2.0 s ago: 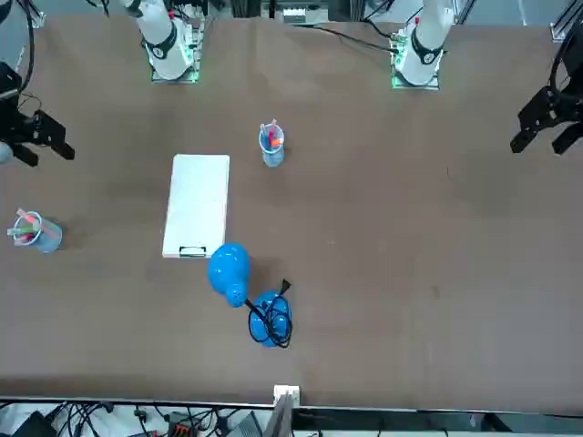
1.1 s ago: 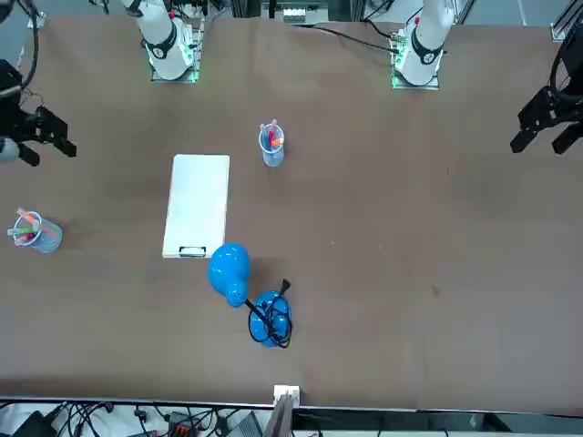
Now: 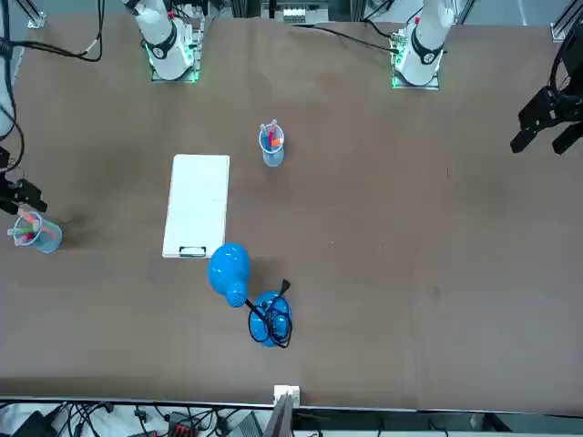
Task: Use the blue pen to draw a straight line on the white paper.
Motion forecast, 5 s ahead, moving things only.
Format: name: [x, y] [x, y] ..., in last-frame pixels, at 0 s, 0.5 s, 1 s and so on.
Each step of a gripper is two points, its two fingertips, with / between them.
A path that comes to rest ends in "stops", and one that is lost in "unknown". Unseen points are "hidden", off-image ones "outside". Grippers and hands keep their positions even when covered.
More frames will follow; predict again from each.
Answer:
left gripper: [45, 208]/[15, 212] [40, 219]/[13, 219] [43, 229]/[18, 226] [49, 230]/[25, 228] [49, 230]/[25, 228] [48, 230]/[25, 227] [47, 231]/[27, 229] [47, 232]/[28, 230] [46, 233]/[30, 230] [43, 234]/[28, 231] [39, 234]/[26, 231]

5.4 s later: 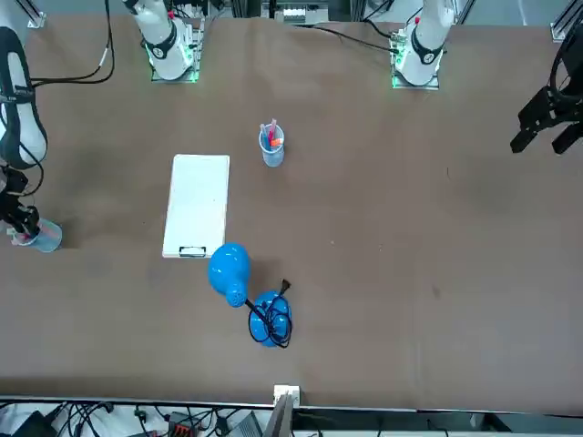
blue pen: [35, 233] [35, 233] [34, 233] [30, 232] [9, 229] [12, 204] [87, 188] [137, 177] [164, 170] [170, 170] [177, 175]
left gripper: [36, 235]/[24, 231] [34, 236]/[25, 230] [33, 234]/[25, 229] [27, 232]/[20, 229] [5, 221]/[0, 223] [7, 196]/[3, 200] [81, 178]/[77, 184] [135, 170]/[129, 174] [166, 165]/[159, 168] [174, 166]/[167, 169] [181, 170]/[173, 173]

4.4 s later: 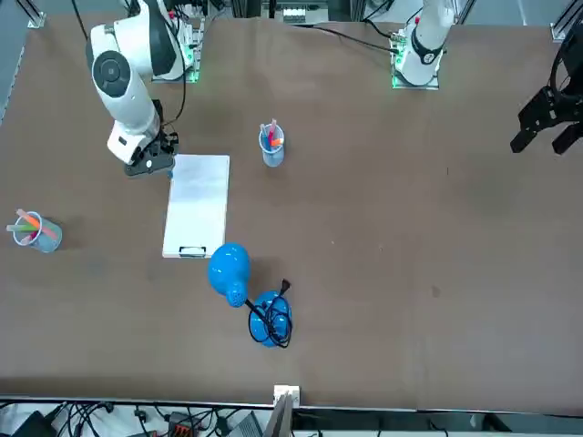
blue pen: [169, 169] [175, 174] [180, 177] [184, 178] [189, 177] [194, 177] [199, 177] [205, 177] [210, 177] [213, 175] [215, 173]
left gripper: [172, 165]/[165, 168] [179, 169]/[172, 172] [184, 173]/[177, 175] [188, 173]/[181, 176] [193, 172]/[185, 174] [198, 171]/[190, 174] [202, 170]/[195, 173] [208, 170]/[201, 173] [214, 170]/[206, 173] [216, 169]/[209, 172] [218, 167]/[211, 170]

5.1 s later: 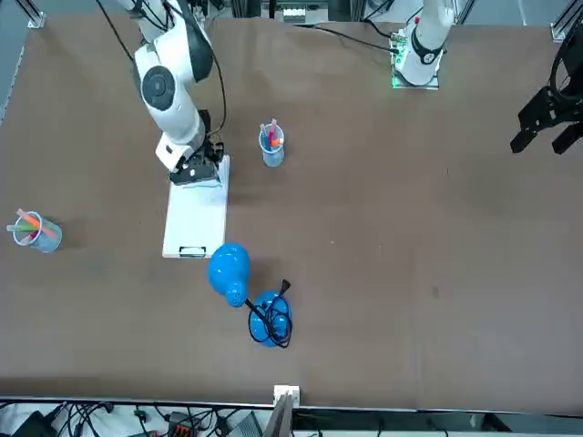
blue pen: [216, 173] [165, 179] [116, 185] [70, 194] [25, 202] [18, 209] [11, 216] [15, 214] [23, 216] [31, 221] [36, 223]
left gripper: [219, 167]/[211, 169] [168, 173]/[161, 177] [118, 180]/[111, 184] [70, 187]/[64, 192] [21, 194]/[16, 199] [13, 200]/[9, 205] [5, 206]/[1, 211] [9, 205]/[5, 210] [16, 207]/[9, 213] [19, 209]/[3, 216] [15, 211]/[0, 219]

